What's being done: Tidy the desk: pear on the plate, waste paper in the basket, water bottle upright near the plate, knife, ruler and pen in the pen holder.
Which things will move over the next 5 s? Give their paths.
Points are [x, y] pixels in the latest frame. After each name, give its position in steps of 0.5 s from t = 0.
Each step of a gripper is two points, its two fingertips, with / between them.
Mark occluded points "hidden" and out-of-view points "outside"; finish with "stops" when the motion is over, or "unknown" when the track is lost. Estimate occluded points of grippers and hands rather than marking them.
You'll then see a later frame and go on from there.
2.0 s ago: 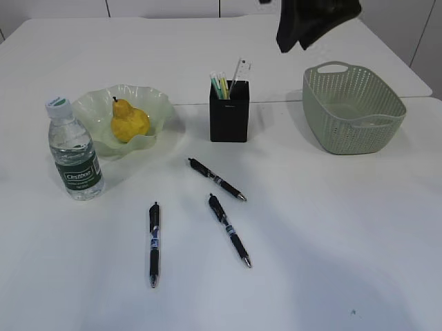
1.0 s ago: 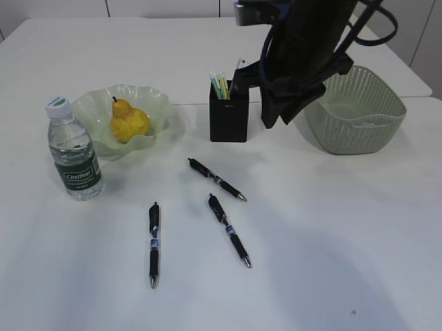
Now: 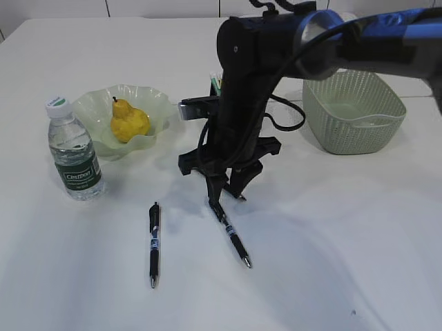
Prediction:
black retractable pen: [230, 230] [230, 230] [230, 230] [230, 230] [230, 230] [230, 230] [230, 230] [230, 230] [228, 230] [225, 227] [211, 179]
robot's right gripper: [213, 199]/[233, 194] [209, 215]/[228, 208] [212, 225]/[231, 218] [214, 224]/[232, 217] [214, 224]/[233, 216] [215, 223]/[233, 216] [215, 224]/[233, 217] [215, 225]/[233, 218] [222, 223]/[229, 220] [215, 221]/[222, 219] [200, 168]/[208, 166]

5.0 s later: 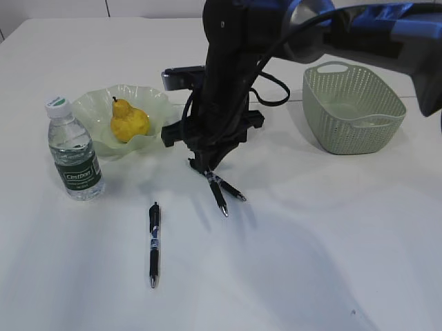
black retractable pen: [211, 179] [224, 127] [224, 68] [224, 60] [213, 43] [226, 42] [226, 47] [233, 64] [236, 73] [232, 97] [231, 103]
robot's right gripper: [200, 168]/[208, 166] [213, 118]/[221, 116] [213, 53]/[221, 50] [216, 51]/[223, 48] [209, 34]/[216, 32] [220, 32]/[227, 30] [224, 41]/[230, 39] [231, 56]/[237, 54] [234, 65]/[240, 63] [228, 73]/[236, 71] [232, 75]/[247, 72]

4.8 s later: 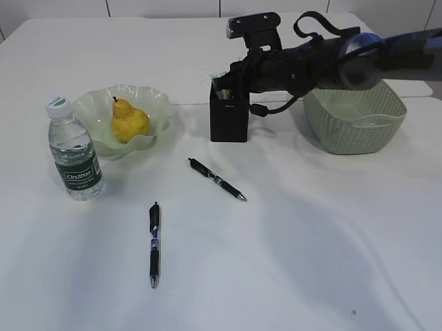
black retractable pen: [218, 179] [218, 179] [218, 179] [218, 179] [218, 179] [218, 179] [218, 179] [220, 178] [222, 181] [206, 167] [191, 147]
robot's right gripper: [229, 79]/[243, 76] [234, 49]/[250, 46] [205, 98]/[219, 91] [190, 128]/[203, 119] [200, 154]/[211, 144] [199, 172]/[210, 162] [203, 180]/[213, 170] [210, 182]/[219, 171] [221, 184]/[224, 180] [200, 169]/[203, 166] [183, 139]/[186, 136]

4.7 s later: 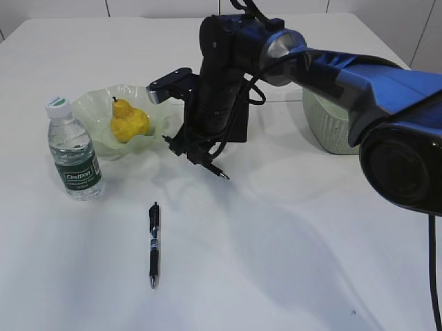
black retractable pen: [196, 157] [187, 141] [179, 126] [174, 113] [173, 107] [180, 123] [185, 96] [187, 57] hidden hidden [259, 21]
robot's right gripper: [194, 159]/[197, 156] [178, 131]/[181, 128] [177, 127]/[181, 125] [169, 110]/[173, 109] [173, 106]/[177, 104] [178, 128]/[182, 127] [183, 99]/[187, 97] [187, 49]/[191, 47] outside outside [259, 7]/[265, 4]

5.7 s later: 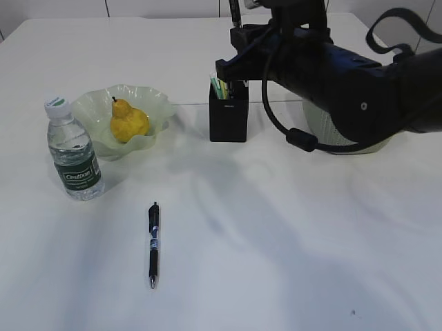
black retractable pen: [240, 38] [238, 46] [238, 42] [235, 44] [227, 53] [226, 49] [231, 62] [231, 76] [231, 81] [231, 81] [228, 96]
robot's right gripper: [235, 38]/[240, 37] [235, 53]/[240, 51] [236, 47]/[241, 46] [232, 48]/[236, 47] [225, 64]/[229, 63] [223, 49]/[227, 48] [230, 60]/[234, 59] [230, 82]/[234, 81] [230, 82]/[234, 81] [230, 83]/[234, 82] [230, 88]/[238, 86]

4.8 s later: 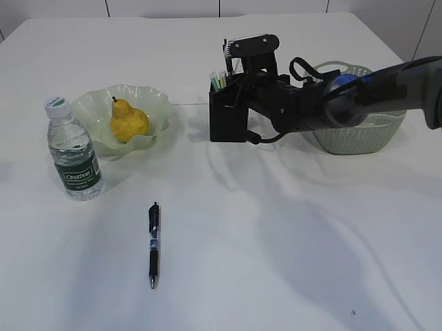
black retractable pen: [231, 81] [224, 110] [224, 110] [224, 110] hidden hidden hidden hidden [224, 110] hidden hidden
robot's right gripper: [230, 83]/[234, 82] [228, 90]/[242, 86] [223, 88]/[238, 85] [226, 79]/[243, 76] [206, 118]/[224, 116] [169, 168]/[193, 164] [145, 214]/[172, 210] [164, 190]/[189, 188] [121, 183]/[146, 182] [134, 217]/[157, 214] [136, 223]/[159, 220]

